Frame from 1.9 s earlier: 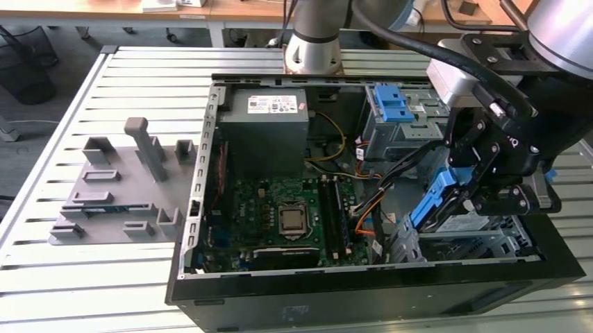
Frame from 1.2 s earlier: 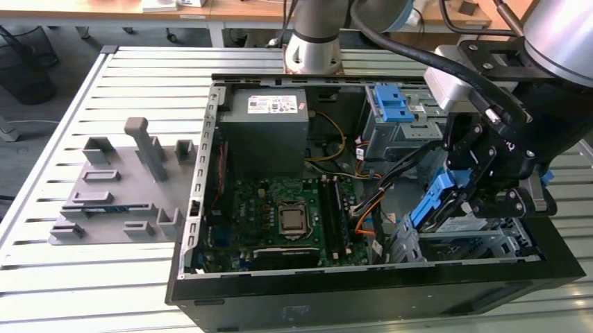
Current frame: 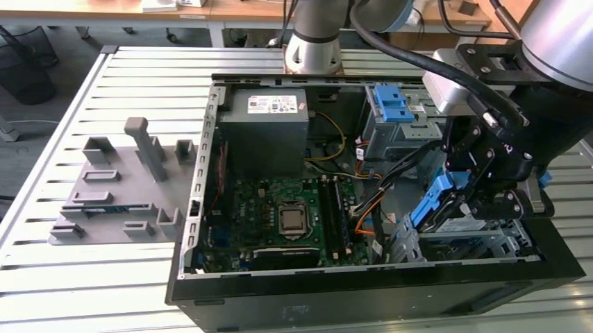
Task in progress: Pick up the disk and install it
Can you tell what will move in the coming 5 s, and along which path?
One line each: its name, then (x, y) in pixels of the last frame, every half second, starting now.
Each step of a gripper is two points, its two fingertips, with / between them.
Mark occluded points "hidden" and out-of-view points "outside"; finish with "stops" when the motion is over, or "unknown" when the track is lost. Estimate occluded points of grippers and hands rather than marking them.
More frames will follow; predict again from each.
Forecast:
hard disk in blue caddy: (469, 208) (468, 209) (467, 211) (465, 212) (463, 214) (461, 216) (440, 236) (435, 240) stops
gripper: (444, 191)/(453, 212) (444, 192)/(453, 213) (443, 193)/(452, 214) (442, 195)/(451, 215) (440, 196)/(449, 217) (440, 198)/(448, 218) (439, 197)/(449, 219) (439, 195)/(450, 221) (440, 201)/(447, 216) (443, 207)/(444, 209) (443, 208)/(444, 208)

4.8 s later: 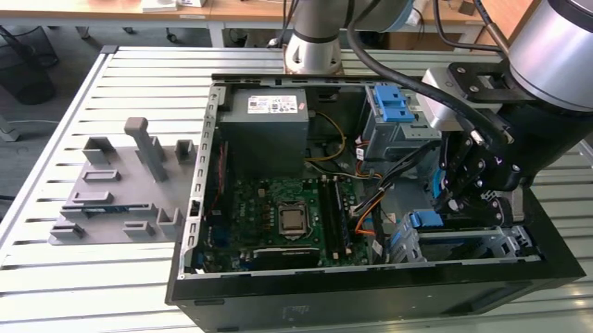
gripper: (443, 208)/(444, 208) (443, 208)/(443, 208) (443, 208)/(443, 209) (446, 208)/(446, 208) (457, 207)/(457, 208) (473, 207)/(473, 207) (486, 206)/(486, 206) (488, 203)/(488, 203) (488, 197)/(489, 198) (491, 192)/(491, 193) (490, 186)/(490, 186)

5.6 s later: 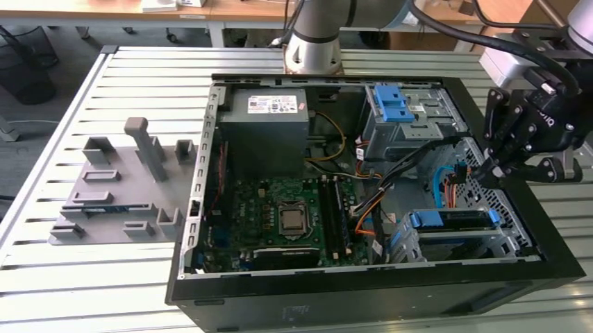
gripper: (485, 178)/(485, 178) (483, 175)/(483, 175) (483, 174)/(483, 174) (479, 166)/(484, 175) (477, 161)/(482, 170) (475, 159)/(483, 172) (474, 160)/(481, 173) (473, 163)/(480, 176) (472, 165)/(479, 178) (472, 165)/(480, 178) (475, 170)/(478, 175)

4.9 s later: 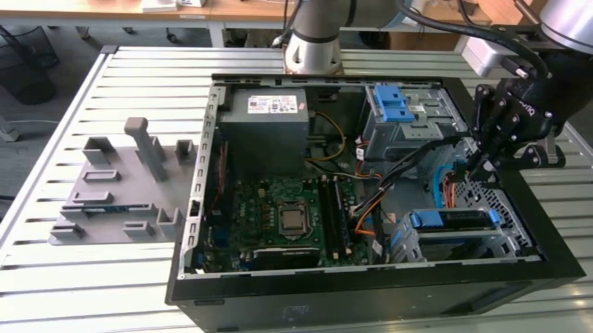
gripper: (474, 168)/(479, 176) (475, 170)/(478, 175) (475, 171)/(478, 176) (478, 177)/(481, 182) (479, 183)/(482, 188) (480, 188)/(482, 193) (477, 190)/(480, 195) (475, 192)/(477, 197) (473, 195)/(475, 200) stops

